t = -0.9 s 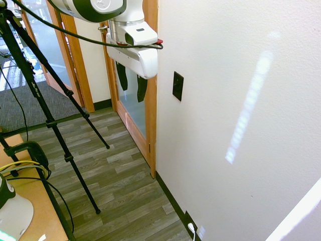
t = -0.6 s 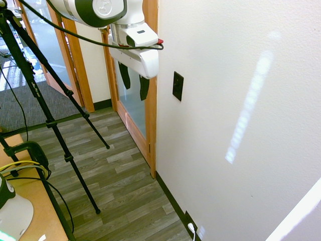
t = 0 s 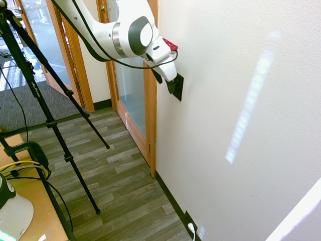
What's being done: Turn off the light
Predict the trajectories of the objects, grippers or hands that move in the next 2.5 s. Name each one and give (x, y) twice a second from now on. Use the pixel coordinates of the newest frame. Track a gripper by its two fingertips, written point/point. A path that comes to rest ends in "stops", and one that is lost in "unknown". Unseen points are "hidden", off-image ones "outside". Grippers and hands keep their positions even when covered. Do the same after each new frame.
gripper: (172, 90)/(163, 82) (175, 85)/(166, 78) (178, 83)/(172, 78) (177, 84)/(175, 83) (176, 88)/(175, 88) (174, 88)/(174, 88)

